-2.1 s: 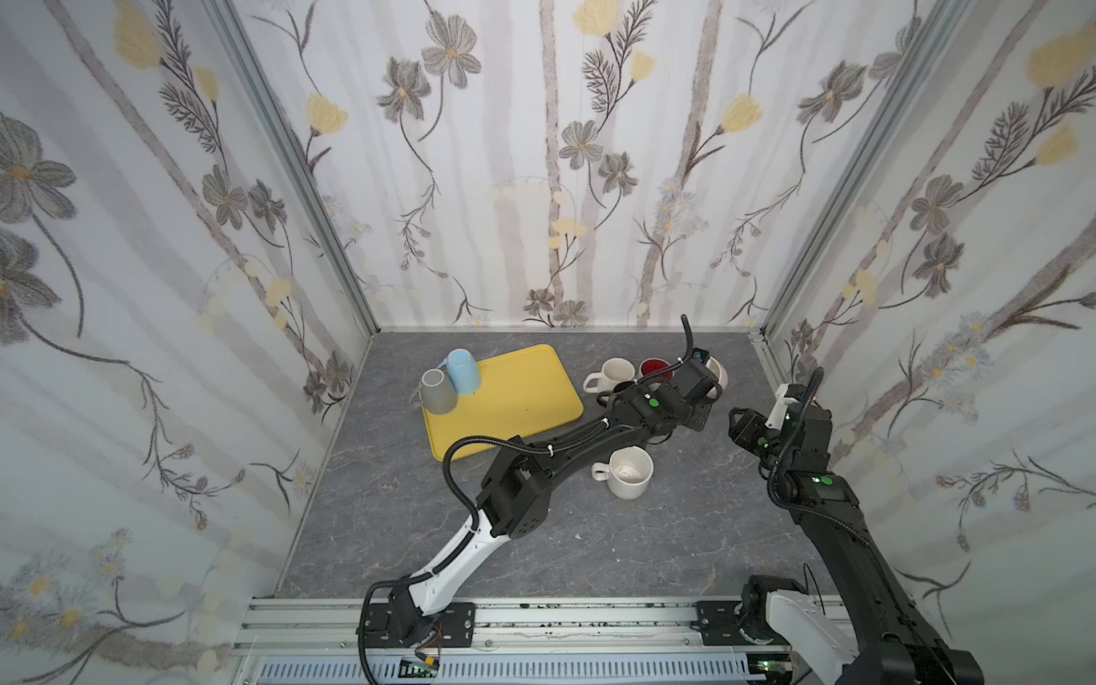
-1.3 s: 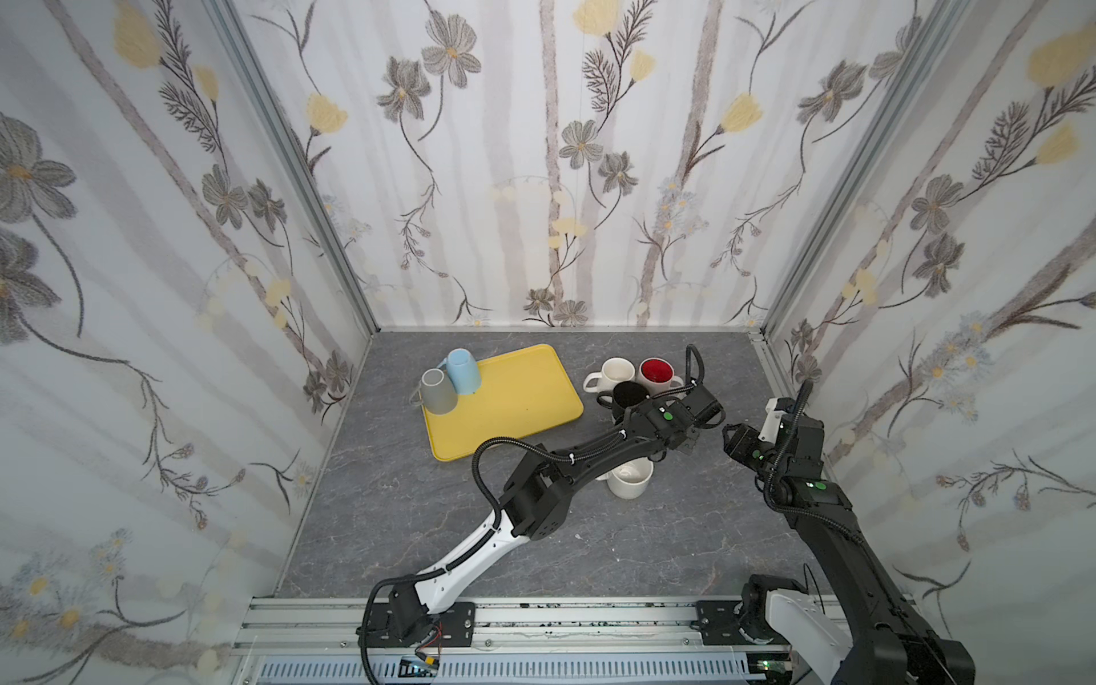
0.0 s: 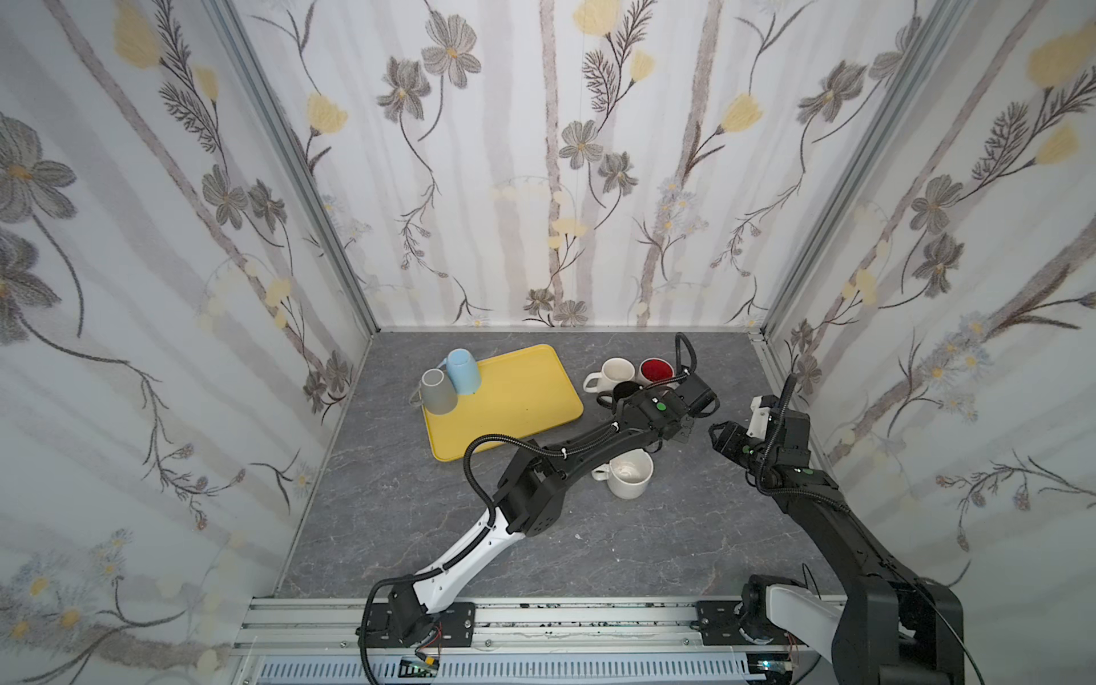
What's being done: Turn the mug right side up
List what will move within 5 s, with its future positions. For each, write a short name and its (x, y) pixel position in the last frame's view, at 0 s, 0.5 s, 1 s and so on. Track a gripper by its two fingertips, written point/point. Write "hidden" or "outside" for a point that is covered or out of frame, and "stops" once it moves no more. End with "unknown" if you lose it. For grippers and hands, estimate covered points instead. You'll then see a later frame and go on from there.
robot's left gripper: (665, 417)/(676, 422) (626, 398)/(641, 402) (582, 393)/(598, 396) (569, 396)/(585, 398) (573, 396)/(588, 398) (574, 395)/(590, 397) (574, 397)/(589, 399) (574, 398)/(589, 400) (568, 394)/(584, 396) (457, 357)/(483, 351) (412, 355)/(430, 346)
robot's right gripper: (709, 429)/(726, 439) (679, 417)/(702, 426) (668, 406)/(693, 414) (671, 411)/(693, 416) (684, 417)/(690, 417) (677, 420)/(681, 419) (674, 426)/(693, 417) (687, 412)/(706, 403) (691, 404)/(710, 395) (682, 393)/(704, 388) (634, 394)/(655, 389)

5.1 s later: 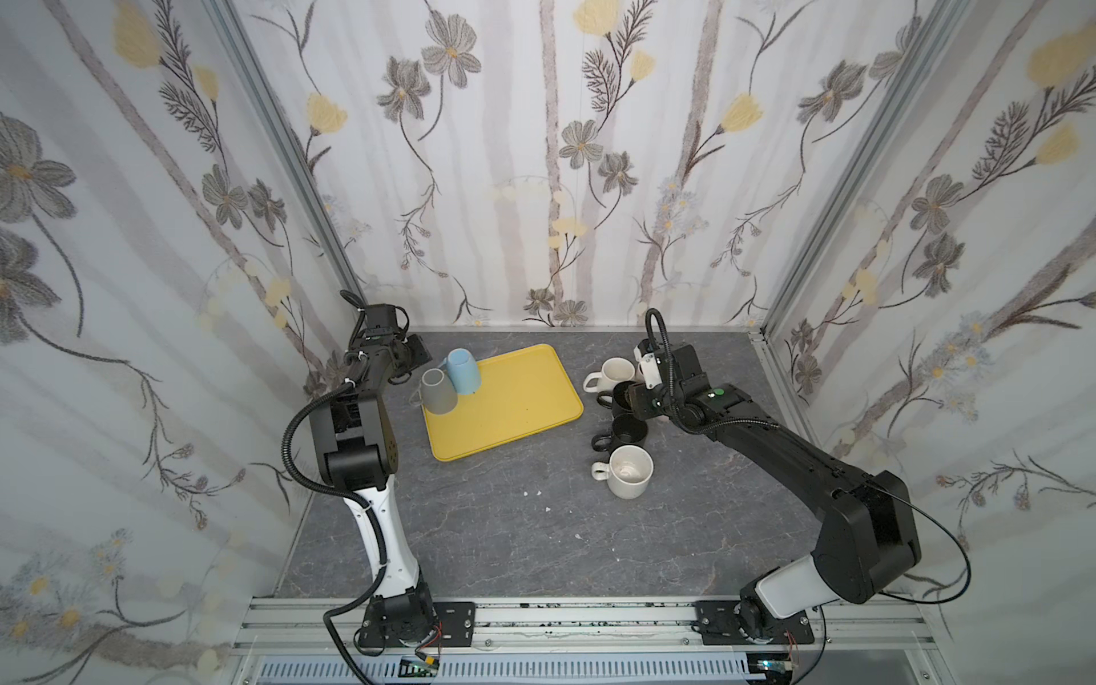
gray mug: (437, 392) (456, 406) (485, 418) (496, 418) (497, 414) (498, 406) (500, 397) (509, 367) (520, 337) (527, 331) (540, 329)
robot's left gripper: (413, 362)/(430, 353) (425, 404)/(439, 394) (455, 423)/(470, 412) (463, 416)/(484, 411) (484, 416)/(501, 419) (487, 419)/(497, 421) (494, 416)/(497, 416) (501, 392)/(504, 392) (518, 354)/(520, 354) (528, 356)/(529, 356) (530, 362)/(532, 362)
robot's right gripper: (626, 396)/(646, 391) (578, 403)/(596, 395) (540, 423)/(557, 414) (525, 437)/(541, 428) (527, 438)/(543, 429) (538, 434)/(555, 426) (544, 431)/(561, 423) (564, 404)/(581, 398) (562, 384)/(572, 378) (546, 371)/(547, 366) (537, 363)/(537, 363)

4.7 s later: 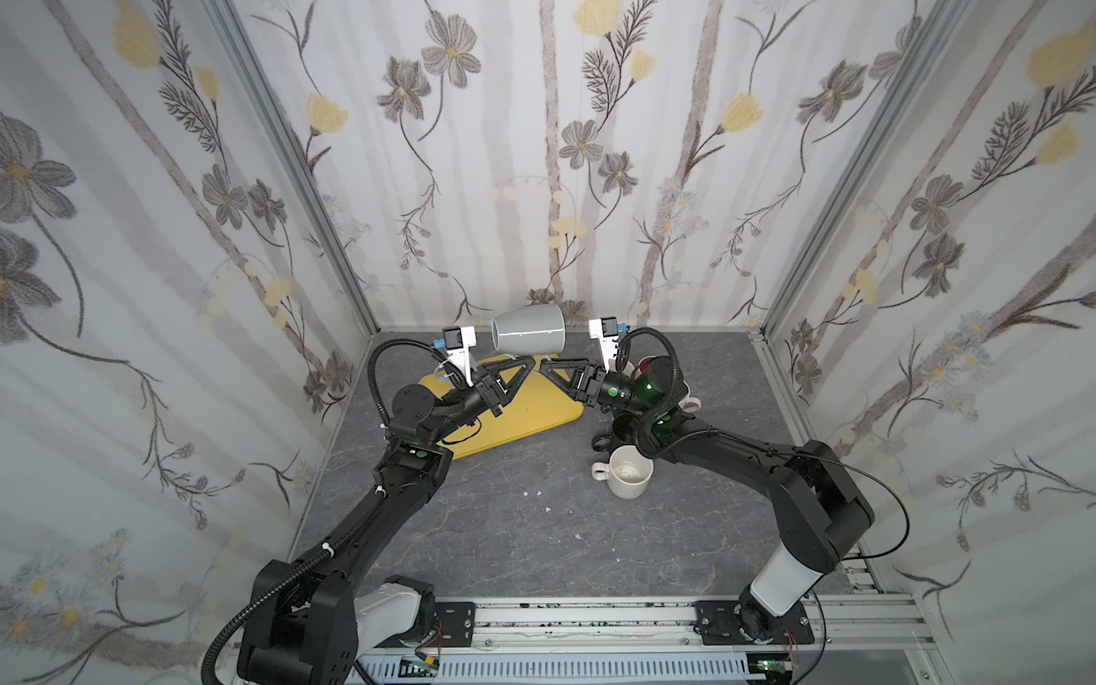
gray mug: (529, 332) (546, 327) (578, 327) (650, 352) (689, 401) (684, 422) (676, 424) (669, 423) stops
robot's left gripper: (530, 358)/(531, 359) (531, 362)/(532, 363) (530, 363)/(537, 368) (538, 367)/(546, 370) (576, 370)/(588, 369) (578, 376)/(591, 376) (568, 375)/(583, 376) (559, 382)/(575, 383) (553, 385)/(570, 386) (523, 361)/(545, 360) (445, 340)/(468, 330)
robot's right gripper: (541, 368)/(542, 364) (539, 364)/(538, 364) (579, 351)/(579, 350) (657, 379)/(661, 377) (704, 425)/(708, 423) (702, 445)/(705, 443) (691, 449)/(694, 447) (682, 442)/(685, 440) (681, 437)/(694, 427) (680, 419)/(695, 407) (659, 402)/(678, 390)

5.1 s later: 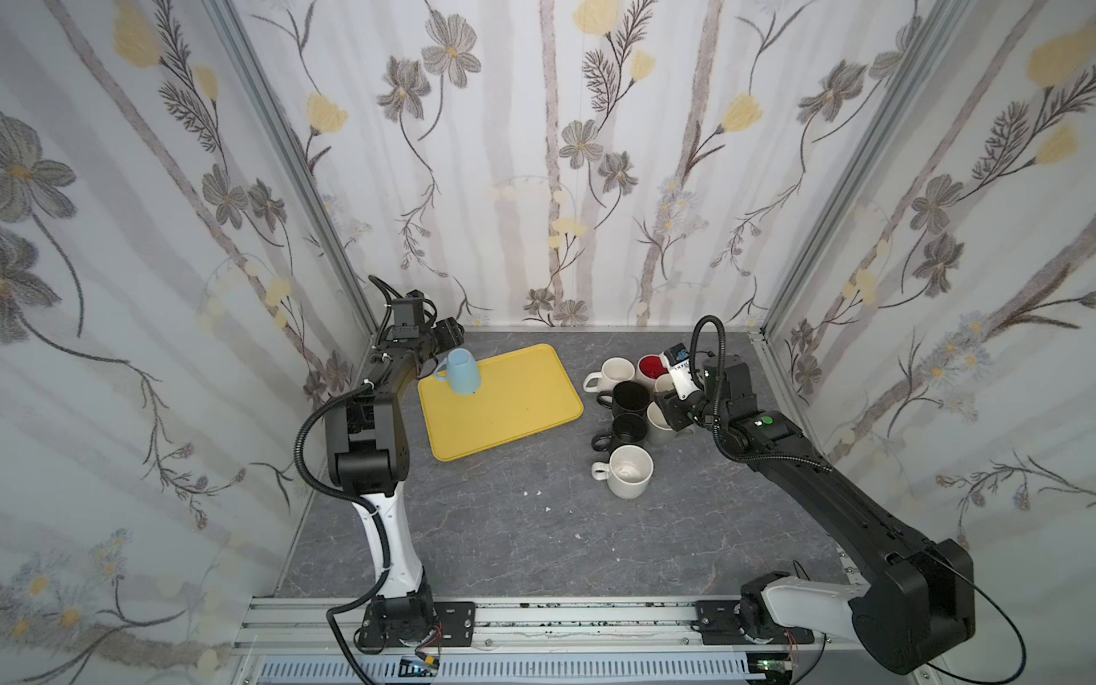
light blue mug: (461, 372) (469, 391) (476, 410) (479, 418) (479, 418) (488, 412) (502, 411) (506, 409) (513, 408) (527, 388) (535, 353)
robot's left gripper: (443, 338)/(464, 329) (450, 365)/(468, 355) (461, 394)/(482, 384) (444, 379)/(471, 393) (447, 398)/(466, 424) (465, 397)/(476, 416) (487, 418)/(493, 427) (491, 411)/(500, 421) (500, 416)/(502, 418) (510, 401)/(513, 403) (525, 370)/(528, 371)
robot's right gripper: (653, 397)/(673, 387) (625, 386)/(642, 380) (591, 404)/(607, 396) (526, 440)/(540, 428) (520, 450)/(533, 437) (521, 454)/(535, 440) (522, 454)/(536, 441) (524, 456)/(538, 443) (535, 450)/(549, 438) (558, 422)/(574, 414) (574, 398)/(589, 392)

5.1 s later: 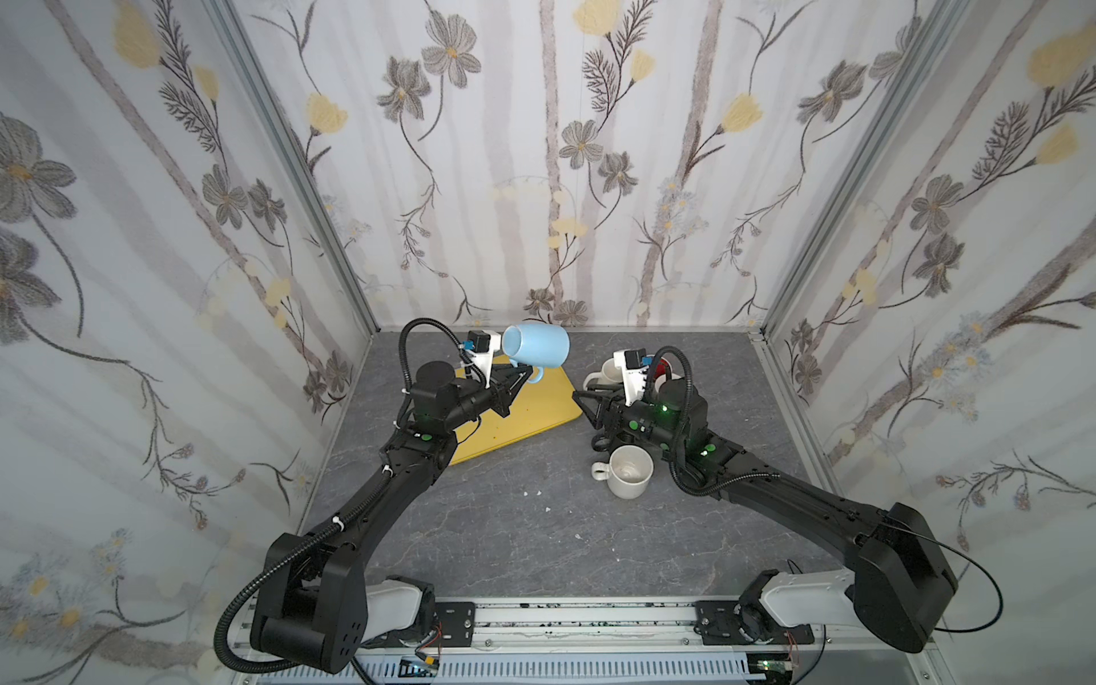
light blue mug: (536, 346) (539, 341) (539, 346) (539, 351) (574, 349) (628, 382) (661, 421) (670, 436) (680, 453) (678, 469) (673, 469)
robot's left gripper: (528, 367)/(530, 368) (536, 363)/(537, 364) (540, 372)/(541, 373) (540, 377)/(541, 380) (539, 376)/(542, 393) (556, 382)/(563, 392) (576, 380)/(578, 385) (567, 371)/(571, 378) (550, 361)/(567, 369) (543, 366)/(562, 375) (534, 363)/(553, 373)
robot's right gripper: (573, 395)/(587, 389) (560, 387)/(566, 380) (546, 381)/(549, 374) (546, 383)/(547, 381) (576, 374)/(578, 372) (649, 407)/(653, 405) (680, 446)/(683, 443) (689, 452)/(692, 449) (704, 468)/(706, 465) (699, 486)/(702, 483) (694, 484)/(696, 481)

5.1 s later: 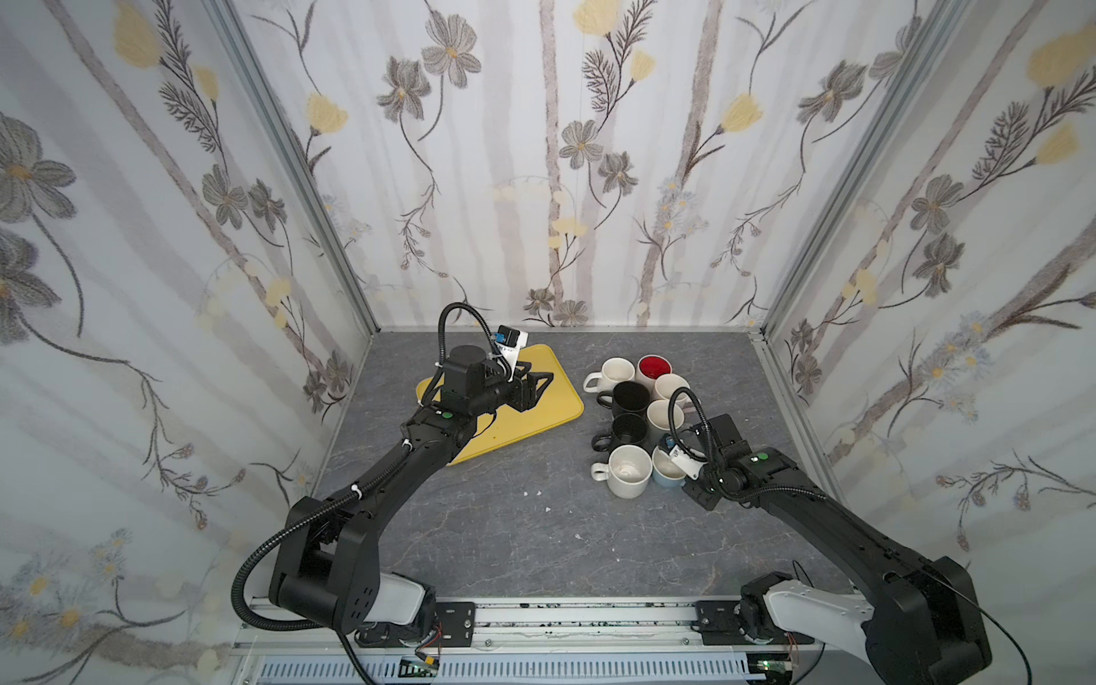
robot's left gripper: (532, 366)/(552, 376) (522, 368)/(544, 379) (495, 359)/(521, 370) (432, 361)/(478, 369) (405, 396)/(451, 393) (397, 419)/(443, 412) (398, 424)/(440, 414) (412, 422)/(452, 416) (411, 420)/(452, 414) stops
robot's right gripper: (691, 483)/(693, 480) (680, 481)/(694, 463) (688, 451)/(719, 423) (721, 417)/(773, 410) (742, 427)/(790, 443) (732, 433)/(778, 447) (733, 425)/(776, 438) (717, 420)/(758, 426) stops

